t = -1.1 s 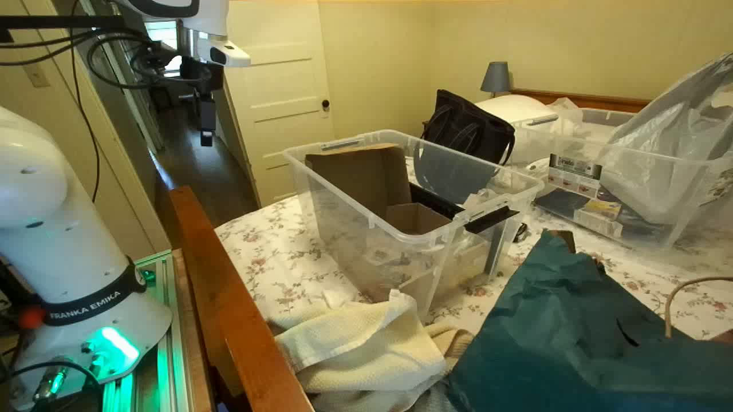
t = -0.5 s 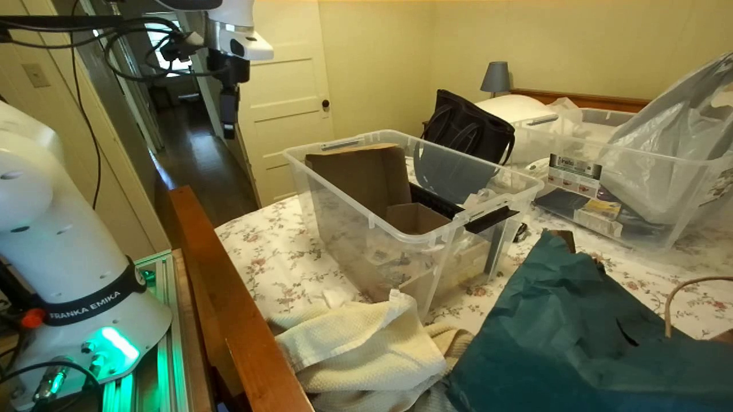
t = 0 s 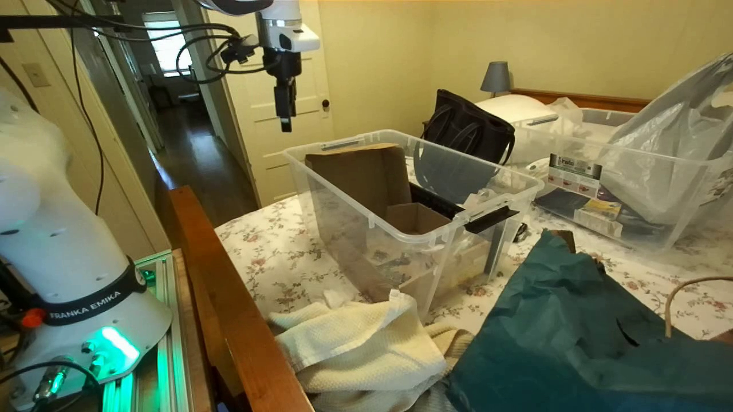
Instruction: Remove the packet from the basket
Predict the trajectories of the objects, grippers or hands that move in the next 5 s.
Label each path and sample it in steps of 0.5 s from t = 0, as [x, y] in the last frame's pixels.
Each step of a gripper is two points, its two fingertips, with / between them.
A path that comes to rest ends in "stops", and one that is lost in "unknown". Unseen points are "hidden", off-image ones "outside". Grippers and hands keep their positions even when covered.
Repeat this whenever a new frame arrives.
gripper: [288, 131]/[292, 117] [323, 142]/[331, 130] [332, 141]/[337, 131] [377, 155]/[373, 145] [393, 181]/[387, 170] [395, 185]/[390, 175] [411, 210]/[406, 199] [418, 231]/[415, 218] [428, 242]/[426, 228] [430, 251]/[428, 241] [432, 250]/[431, 246]

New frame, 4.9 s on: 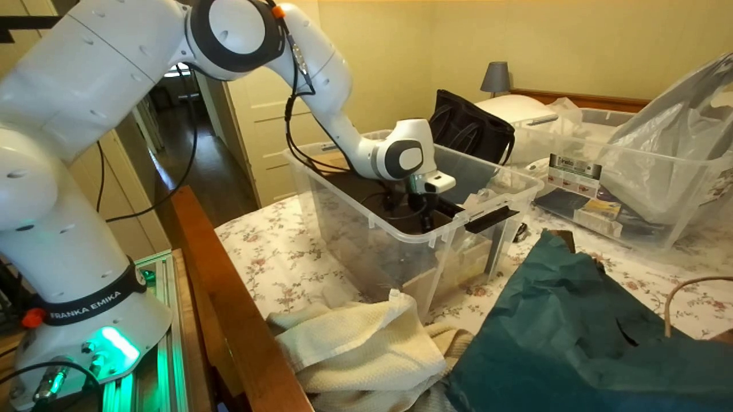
clear plastic packet: hidden hidden hidden [450, 186] [455, 150] [456, 136] [459, 140] [458, 141] hidden hidden hidden
gripper: [431, 252]/[430, 247] [432, 241]/[432, 239] [436, 219]/[435, 218] [447, 187]/[447, 186] [452, 151]/[451, 150] [452, 138]/[451, 136] [456, 141]/[456, 140] [457, 141]/[457, 139] [457, 145]/[457, 138] [458, 144]/[456, 131] [453, 147]/[446, 134]

